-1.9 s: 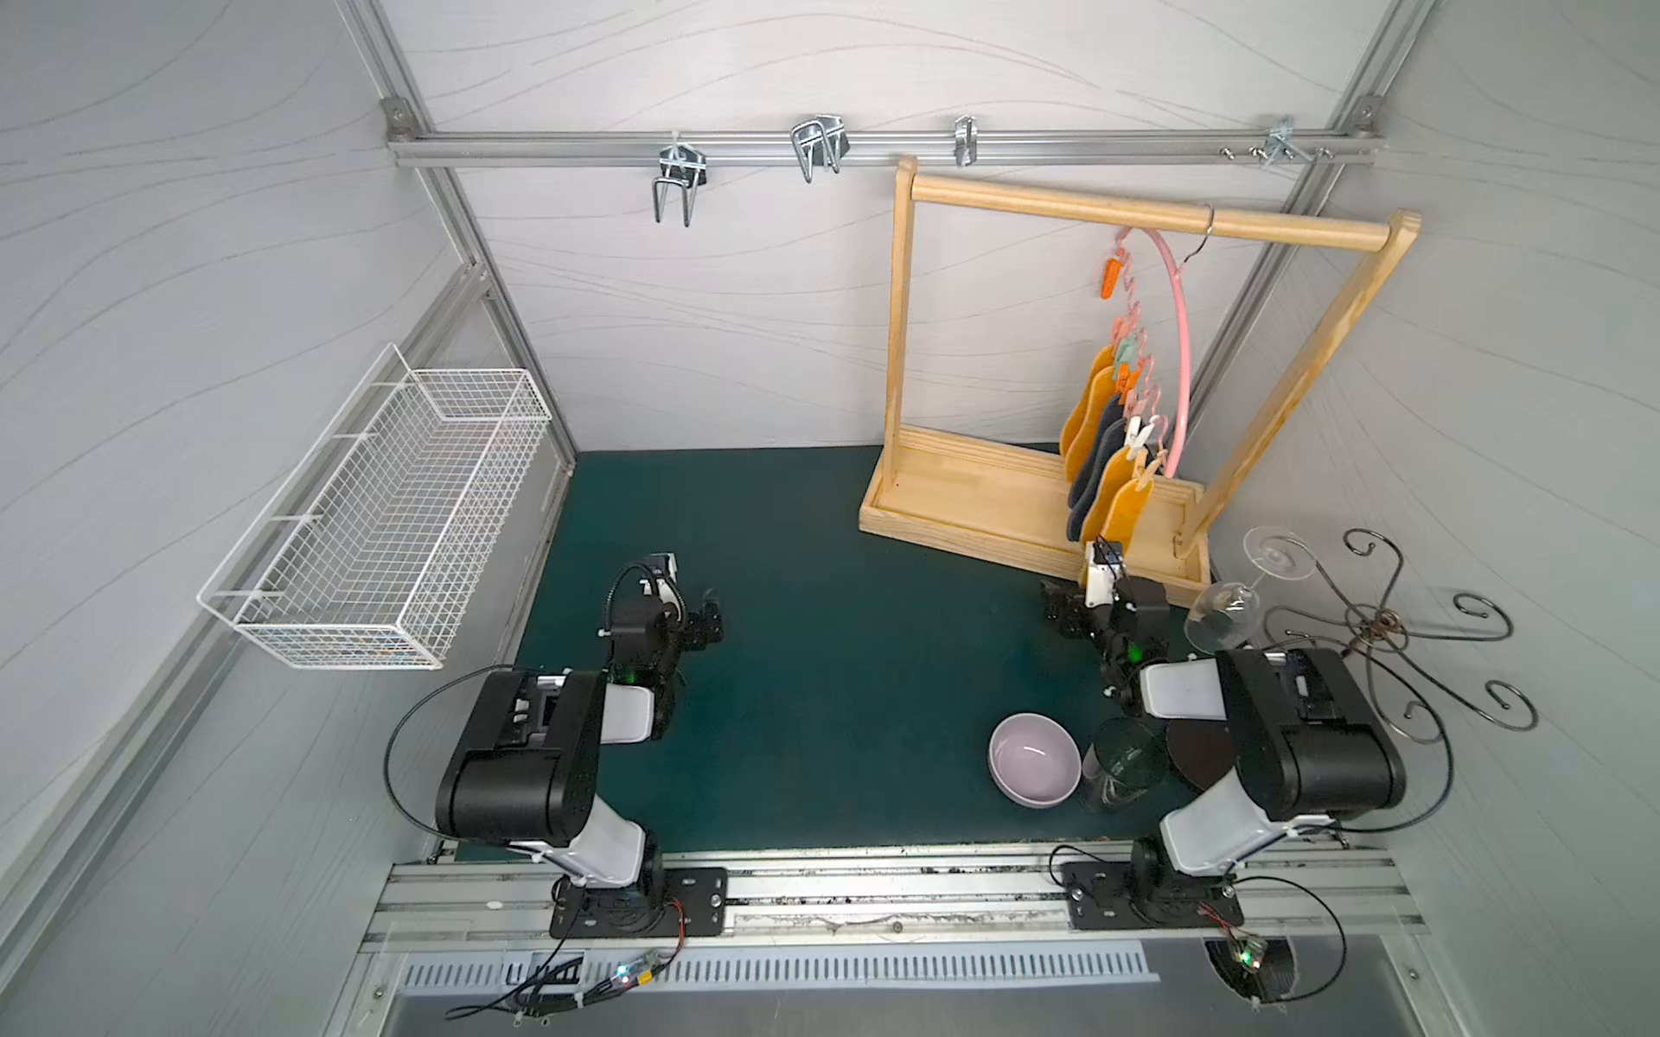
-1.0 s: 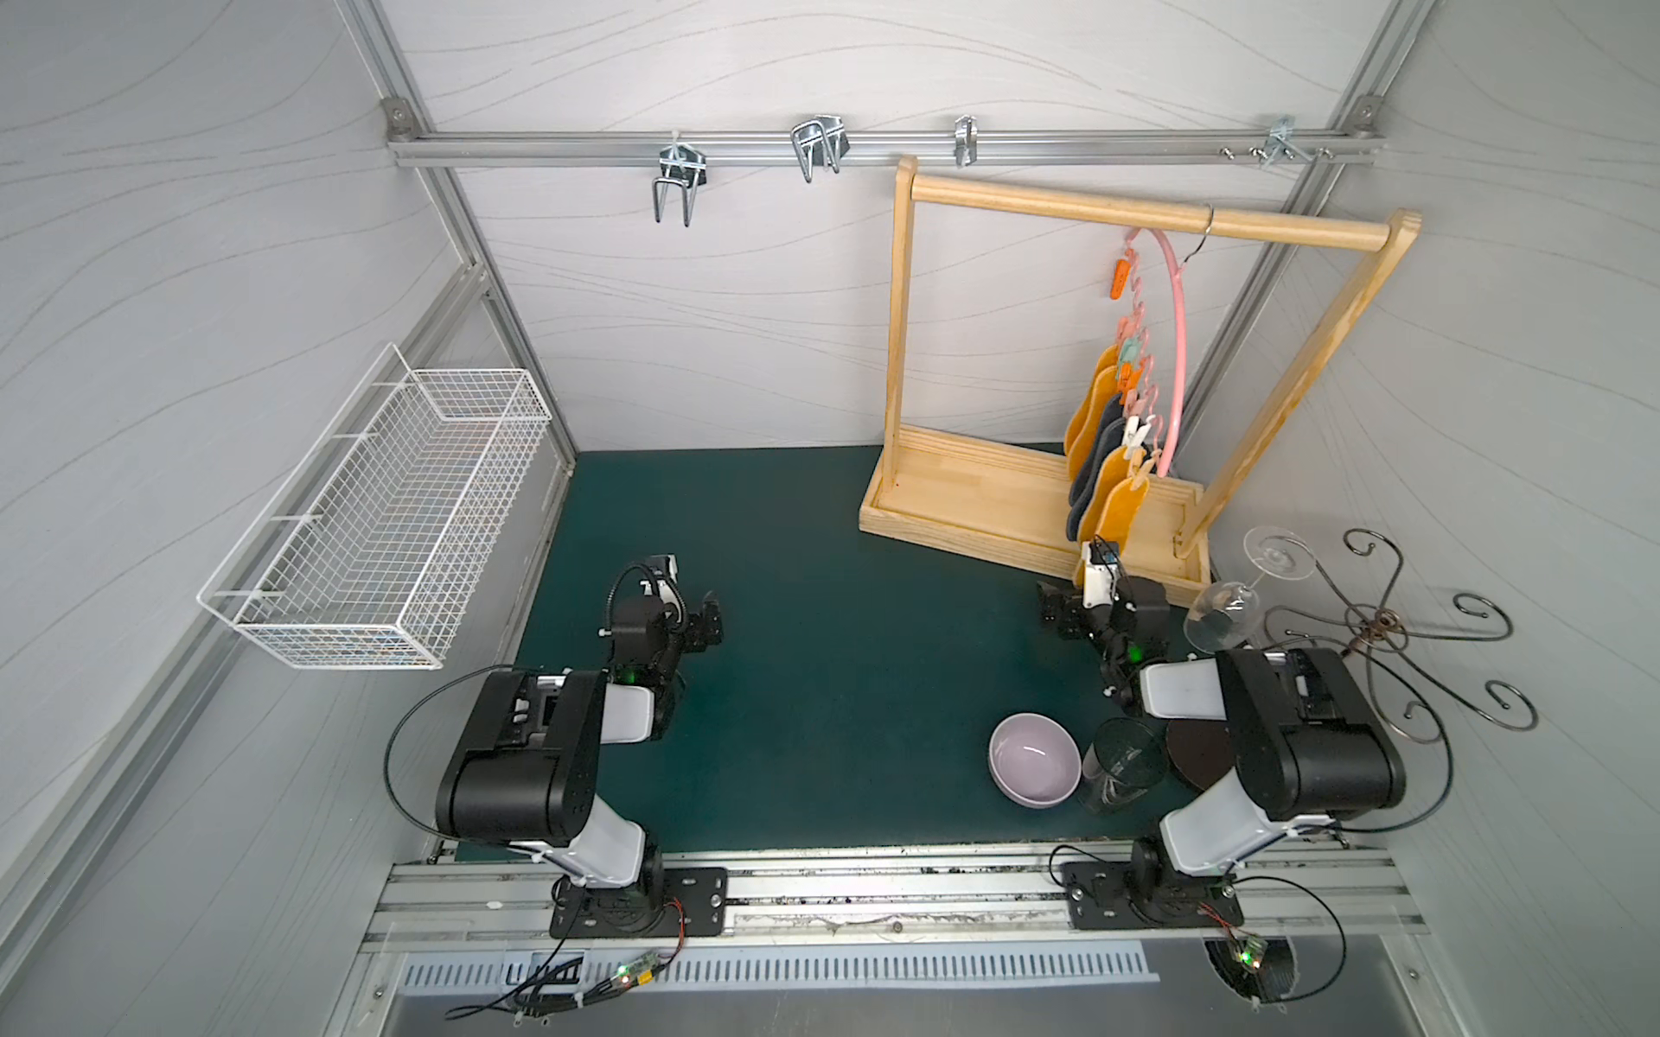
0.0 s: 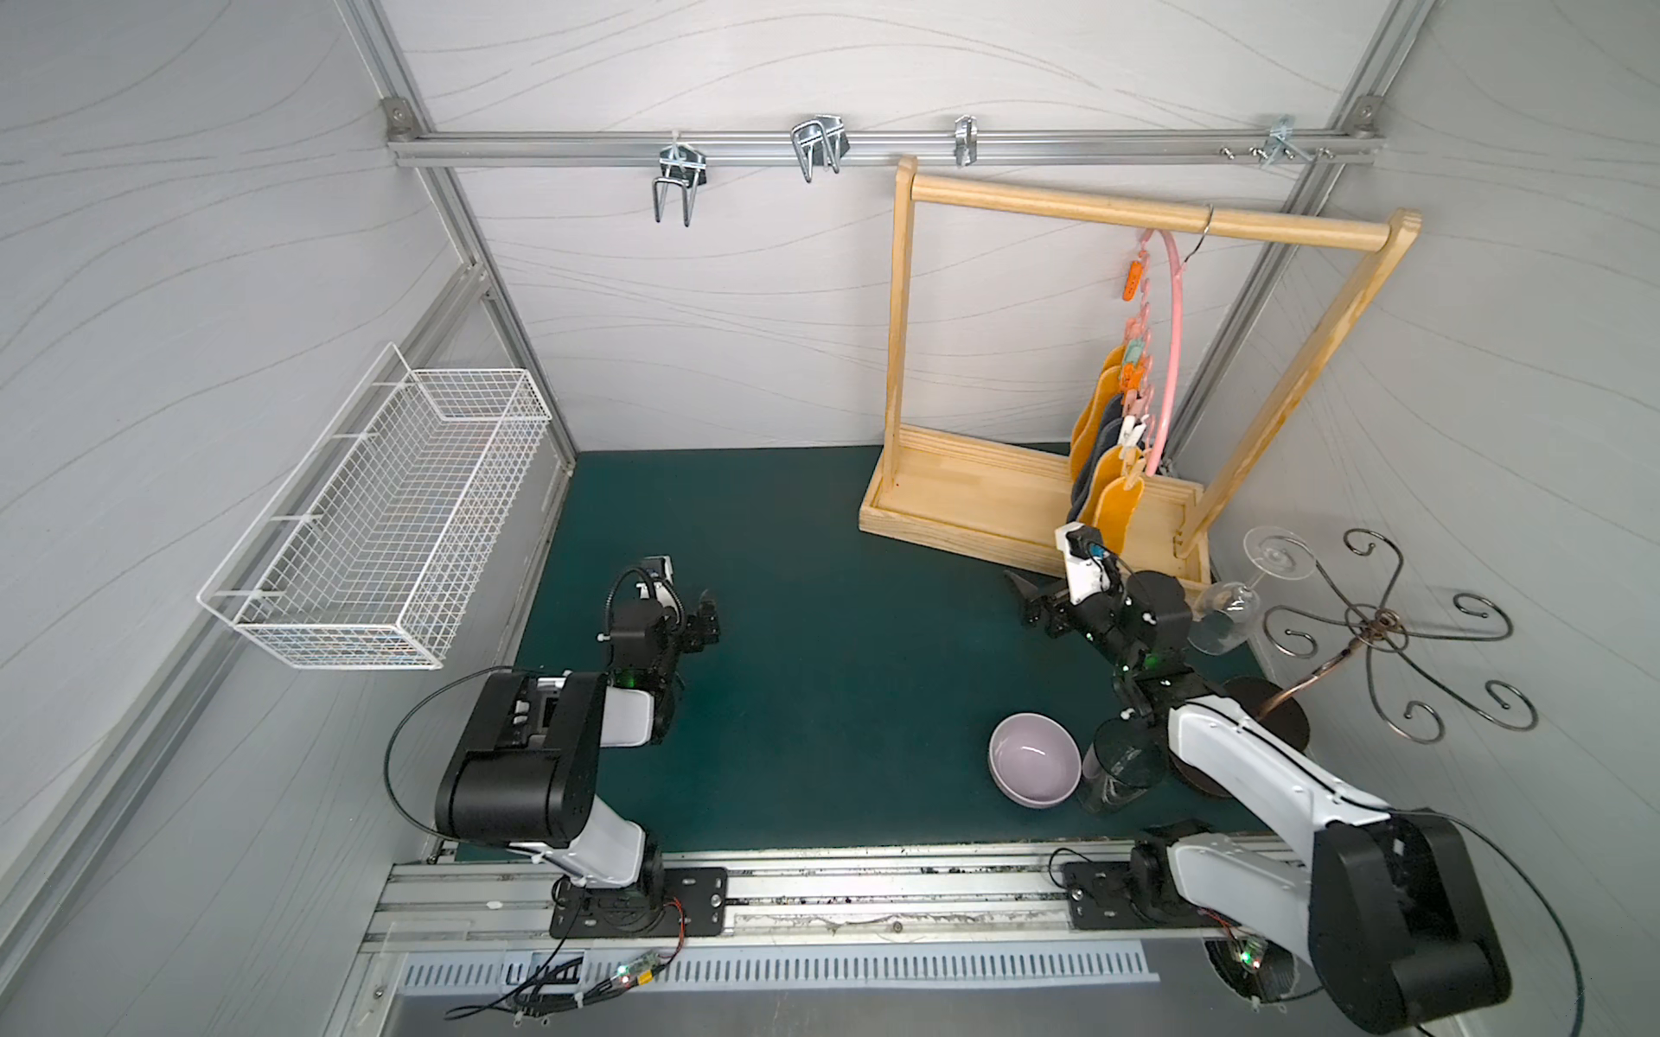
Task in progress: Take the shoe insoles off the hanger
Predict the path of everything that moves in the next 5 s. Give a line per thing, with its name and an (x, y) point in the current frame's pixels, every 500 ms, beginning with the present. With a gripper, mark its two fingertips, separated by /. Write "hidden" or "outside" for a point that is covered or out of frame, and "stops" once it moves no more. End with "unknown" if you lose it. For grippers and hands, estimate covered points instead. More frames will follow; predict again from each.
robot's left gripper: (646, 598)/(707, 593) (615, 556)/(680, 551) (610, 592)/(674, 590) stops
robot's right gripper: (1006, 575)/(1062, 549) (932, 585)/(971, 536) (940, 506)/(996, 499) (914, 492)/(965, 495) (869, 488)/(913, 485) (839, 503)/(877, 500) (832, 508)/(869, 503) (832, 512)/(870, 504) (828, 531)/(864, 522) (844, 492)/(889, 485) (879, 517)/(924, 505)

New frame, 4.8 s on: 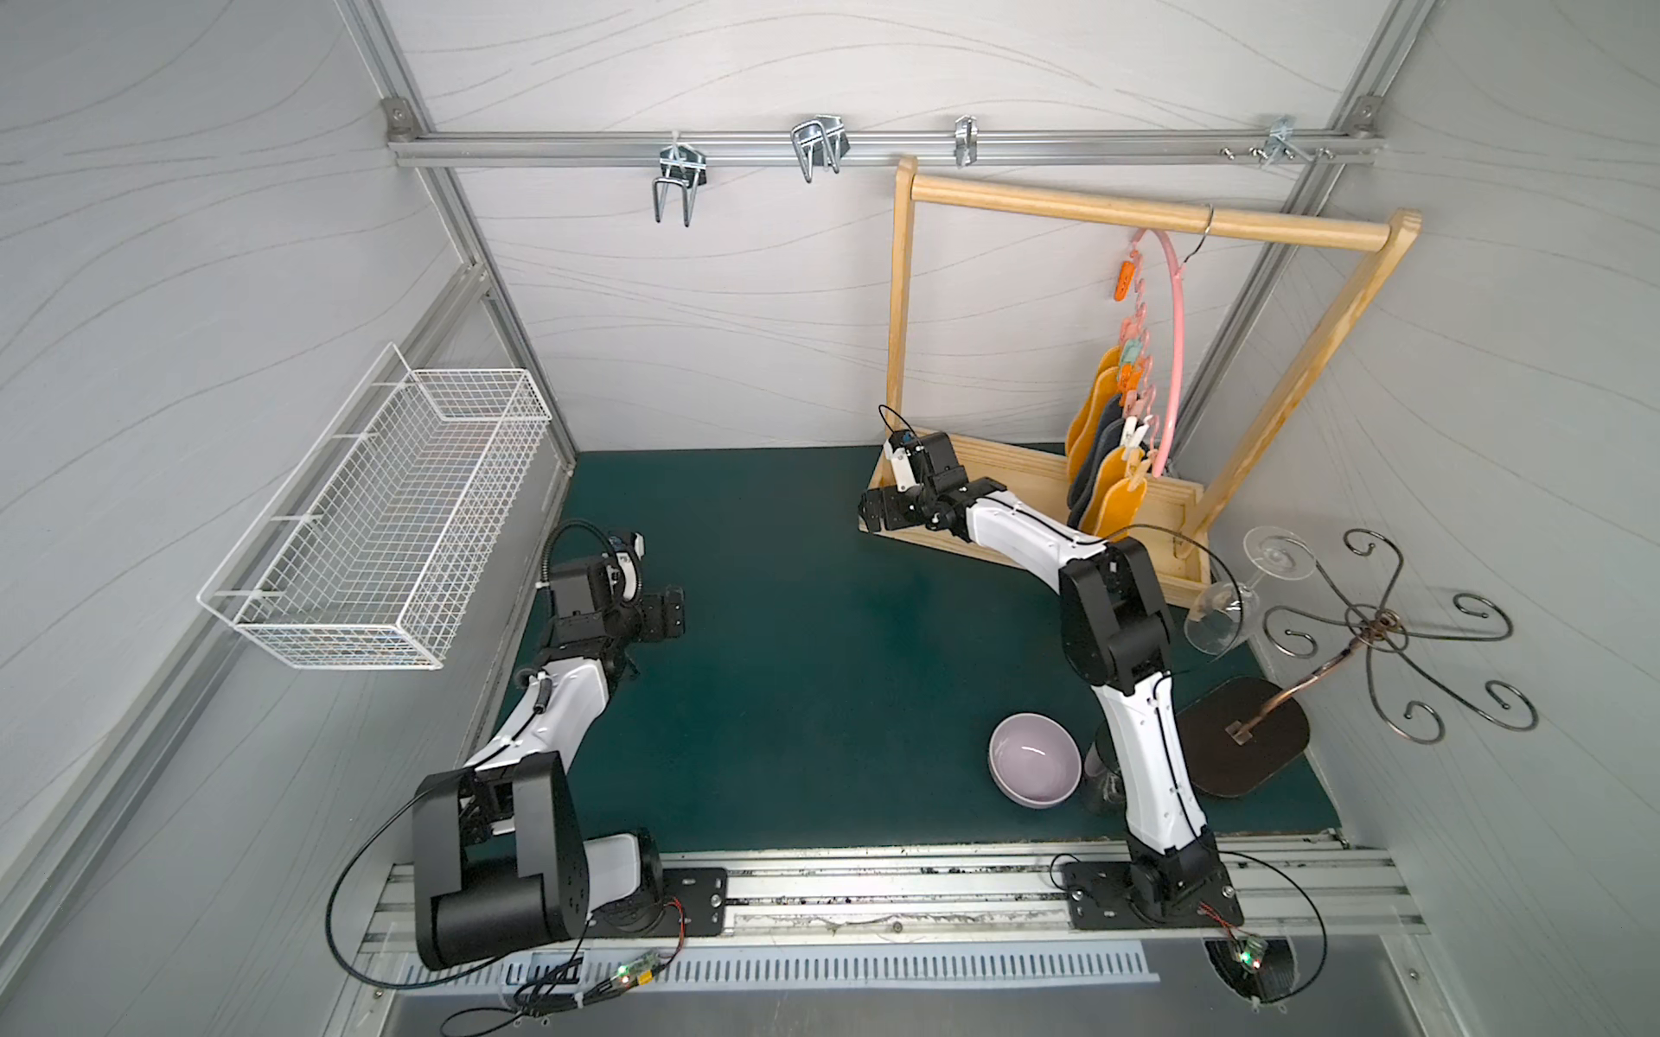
wooden clothes rack: (1097, 397) (1095, 399) (1092, 402) (1092, 402) (1092, 402) (1092, 402) (1087, 407) (1067, 416) (1025, 429) (975, 444) (960, 449)
pink clip hanger: (1157, 342) (1157, 344) (1157, 345) (1155, 347) (1154, 347) (1153, 347) (1152, 352) (1137, 361) (1097, 372) (1037, 384) (1030, 387)
orange insole: (1115, 521) (1118, 521) (1120, 521) (1128, 521) (1135, 521) (1150, 521) (1157, 523) (1147, 529) (1120, 539) (1057, 568) (1065, 568)
robot's right gripper: (862, 507)/(910, 499) (891, 536)/(929, 518) (887, 546)/(905, 524) (836, 617)/(843, 586) (870, 557)/(889, 524) (907, 553)/(925, 529) (910, 548)/(917, 533) (874, 568)/(876, 557) (837, 583)/(839, 572) (786, 616)/(787, 605) (773, 626)/(777, 598)

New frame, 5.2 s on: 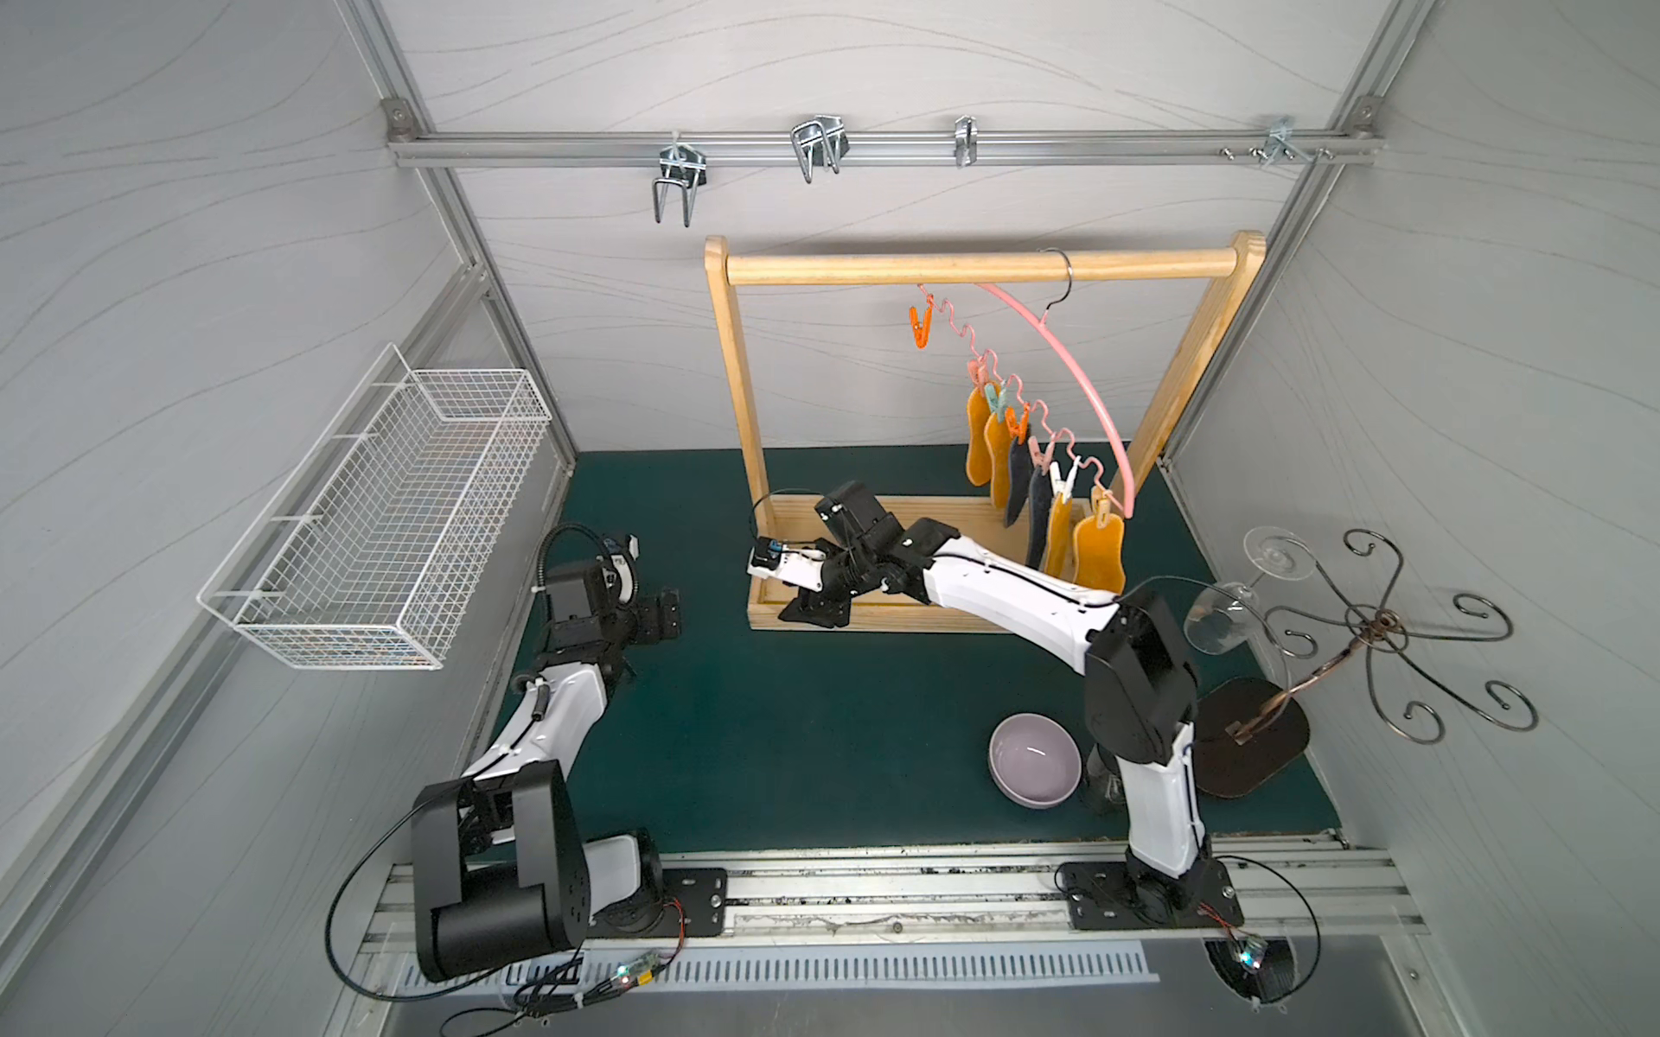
wooden clothes rack: (960, 449) (960, 449) (960, 449) (960, 447) (960, 446) (960, 446) (949, 445) (899, 440) (855, 439) stops
pink clip hanger: (1043, 386) (1022, 389) (1040, 385) (1032, 385) (1031, 385) (1046, 384) (1015, 385) (976, 378) (916, 374) stops
orange insole: (1097, 555) (1056, 563) (1082, 561) (1064, 567) (1054, 570) (1072, 567) (1032, 574) (1015, 560) (928, 570) (962, 562) (943, 565)
robot's left gripper: (613, 595)/(675, 595) (668, 590)/(725, 594) (726, 579)/(769, 581) (735, 583)/(758, 583) (727, 596)/(761, 590) (737, 595)/(766, 589) (745, 590)/(757, 587) (702, 596)/(713, 592) (646, 607)/(676, 588) (638, 577)/(680, 562) (657, 586)/(706, 583)
robot's right gripper: (780, 618)/(785, 586) (845, 627)/(861, 590) (932, 631)/(962, 591) (954, 625)/(989, 588) (959, 623)/(995, 587) (957, 623)/(994, 589) (954, 624)/(991, 590) (944, 627)/(980, 594) (951, 645)/(985, 608) (975, 614)/(1007, 583) (981, 579)/(1025, 546)

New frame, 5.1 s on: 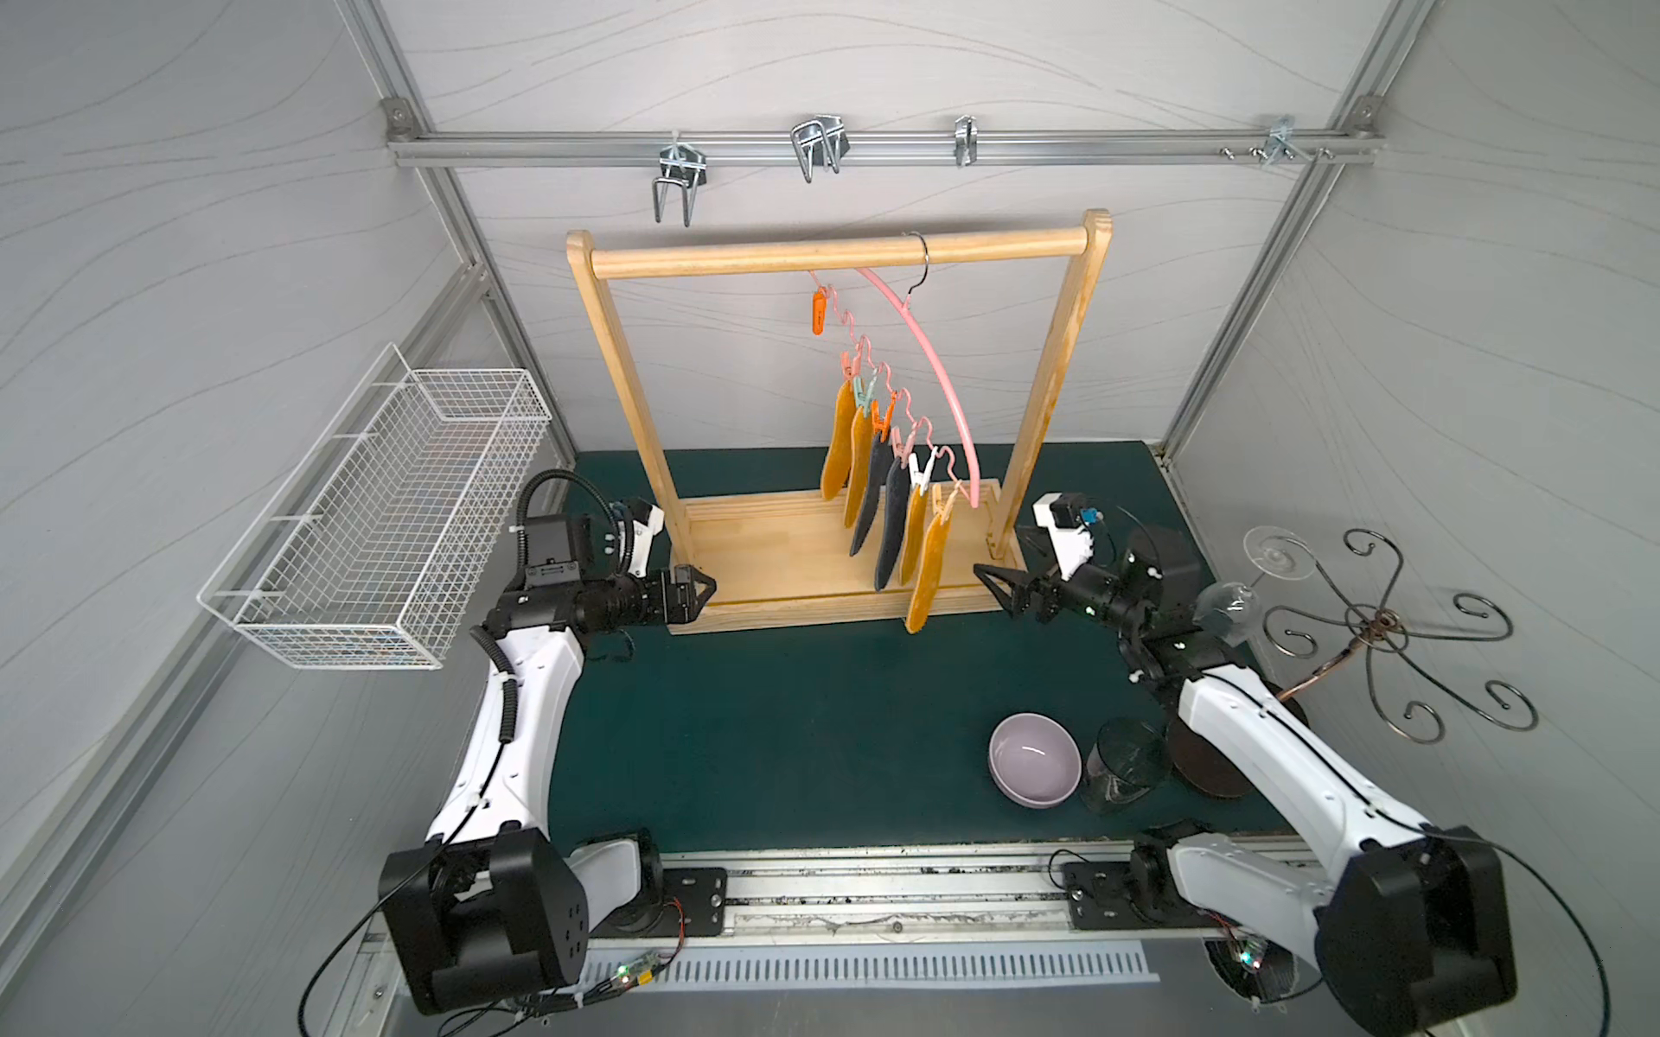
orange insole: (929, 568) (958, 557) (971, 553) (948, 562) (954, 561) (949, 565) (969, 557) (950, 565) (955, 565) (934, 574) (930, 576)
dark glass cup: (1123, 762) (1123, 762) (1123, 762) (1122, 762) (1119, 760) (1115, 747) (1106, 708) (1065, 678) (987, 691) (942, 729) (932, 740)
robot's left gripper: (665, 586)/(713, 585) (706, 593)/(745, 604) (780, 597)/(810, 623) (836, 583)/(862, 614) (841, 584)/(868, 616) (840, 584)/(867, 616) (837, 585)/(866, 618) (819, 577)/(851, 608) (784, 560)/(819, 582) (774, 557)/(810, 573) (774, 557)/(809, 572)
robot's right gripper: (975, 568)/(1015, 533) (976, 560)/(1015, 530) (1081, 591)/(1131, 607) (1140, 707)/(1189, 743) (1142, 774)/(1171, 796) (1145, 768)/(1150, 772) (1145, 734)/(1150, 737) (1100, 684)/(1104, 686) (1006, 691)/(1011, 691) (964, 723)/(972, 722) (959, 738)/(963, 737)

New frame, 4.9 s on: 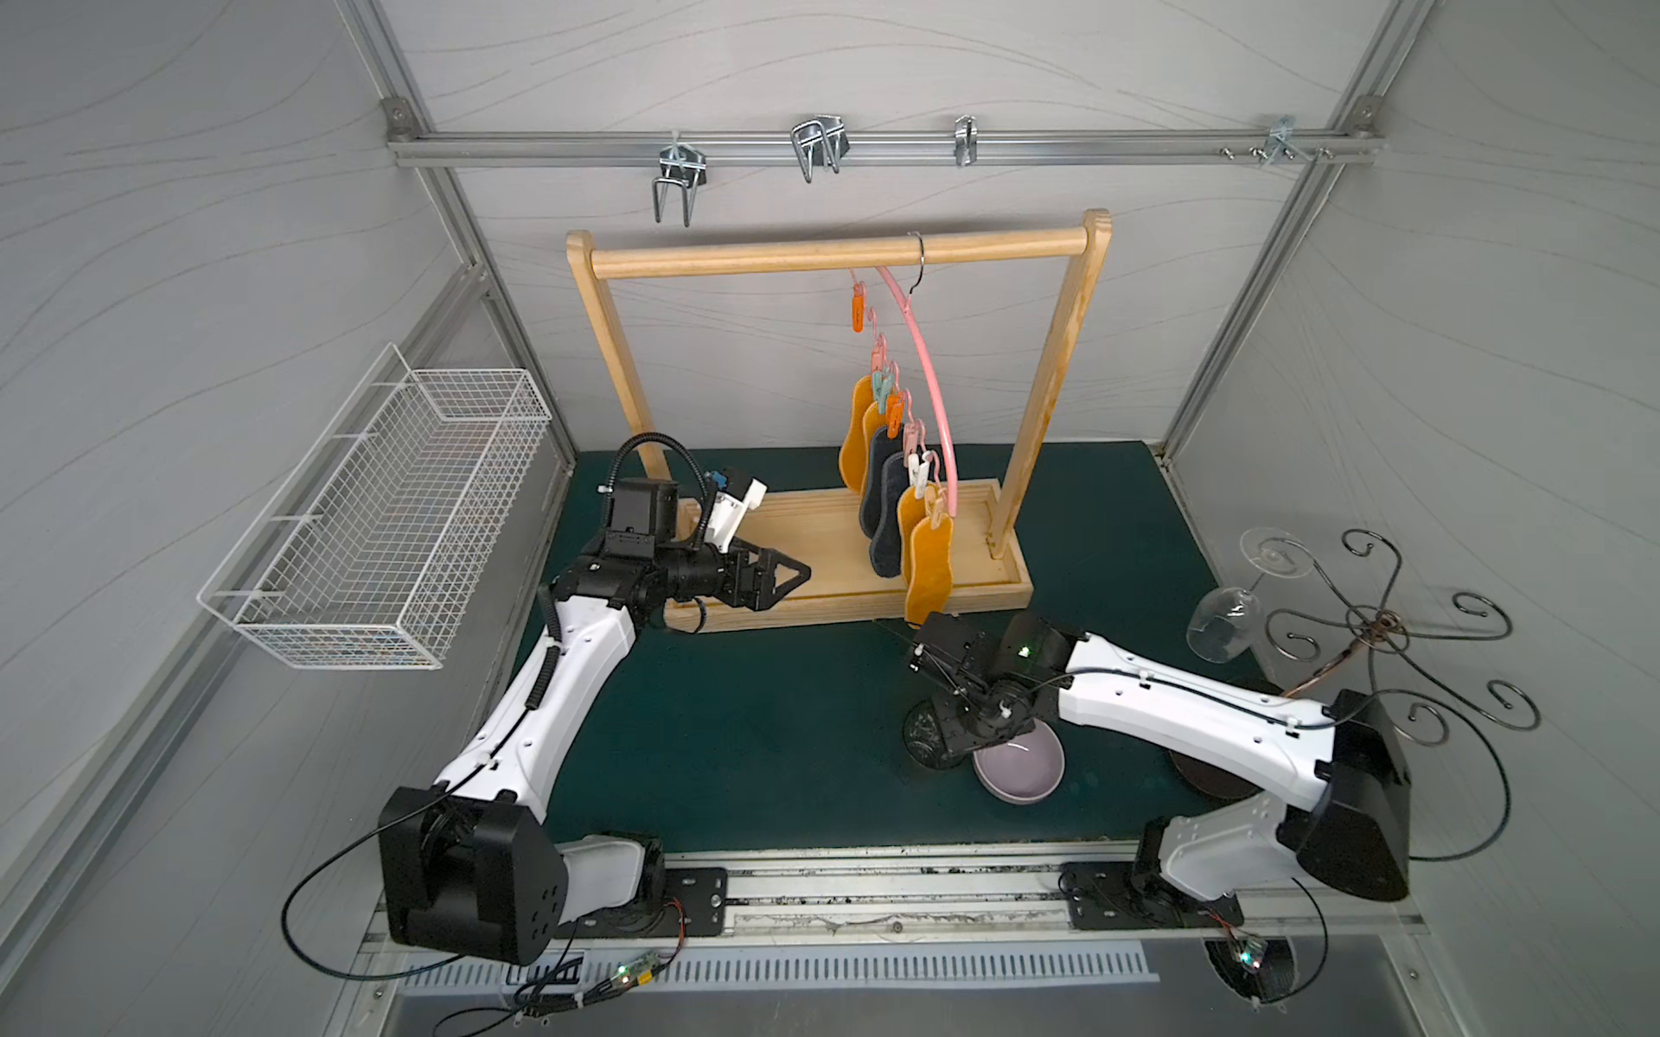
orange insole: (929, 576) (934, 576) (903, 576) (901, 577) (899, 575) (898, 574) (883, 585) (854, 598) (837, 608) (835, 621) (835, 627)
robot's left gripper: (774, 557)/(809, 572) (776, 558)/(811, 574) (787, 566)/(816, 584) (791, 569)/(819, 589) (792, 571)/(819, 590) (793, 576)/(819, 595) (795, 577)/(820, 596) (801, 578)/(821, 600) (821, 604)/(828, 620) (828, 624)/(828, 626) (828, 632)/(828, 633)
robot's right gripper: (962, 732)/(966, 731) (947, 745)/(969, 739) (966, 681)/(1006, 669) (975, 638)/(1010, 608) (932, 585)/(963, 549) (901, 569)/(923, 532) (889, 551)/(891, 546) (862, 560)/(863, 558) (852, 557)/(852, 555) (851, 560)/(854, 539) (865, 543)/(867, 511)

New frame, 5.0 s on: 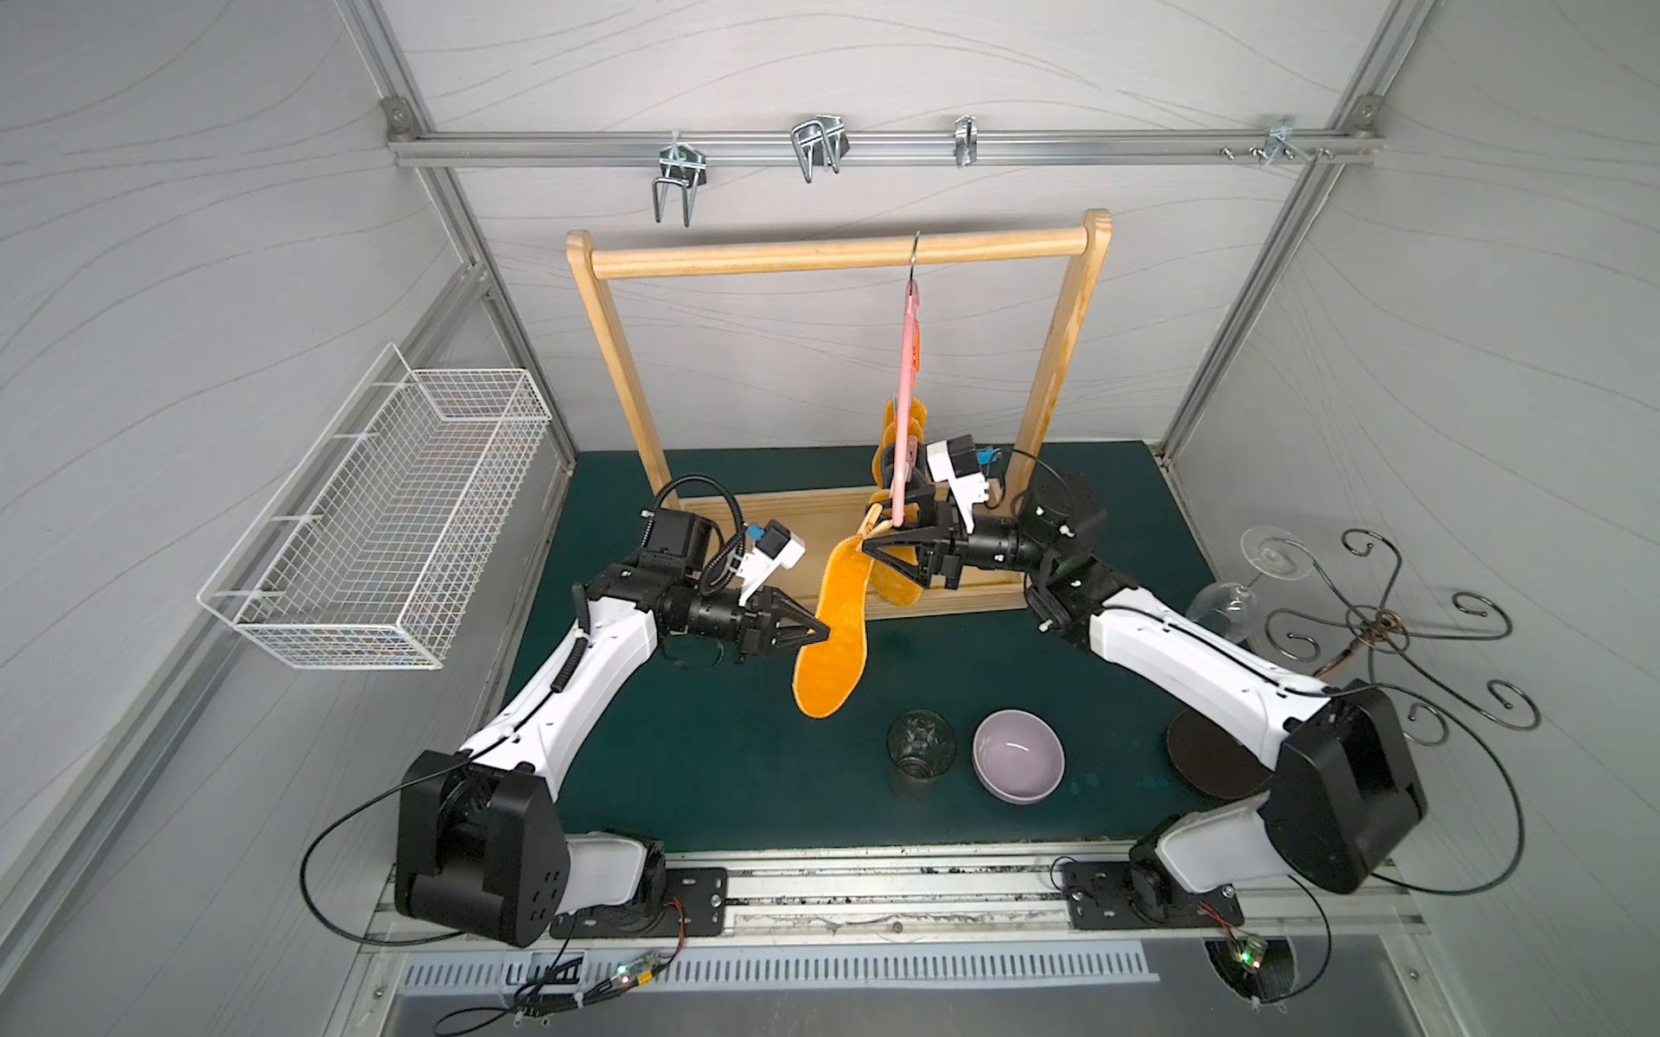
orange insole: (835, 627) (846, 638) (846, 638) (844, 636) (840, 635) (826, 637) (812, 638) (814, 583) (817, 596) (817, 605) (866, 628)
robot's left gripper: (828, 632)/(828, 633) (836, 648)/(836, 649) (837, 647)/(837, 648) (836, 647)/(836, 649) (834, 646)/(834, 648) (808, 648)/(809, 650) (803, 648)/(804, 649) (806, 597)/(806, 598) (807, 610)/(807, 611) (807, 612)/(807, 613) (796, 602)/(806, 633)
robot's right gripper: (865, 543)/(867, 511) (881, 530)/(874, 503) (887, 544)/(875, 509) (883, 536)/(877, 518) (887, 514)/(883, 500) (896, 531)/(893, 512) (908, 560)/(912, 537) (892, 622)/(898, 586) (849, 646)/(856, 606) (827, 625)/(828, 621) (871, 646)/(872, 644)

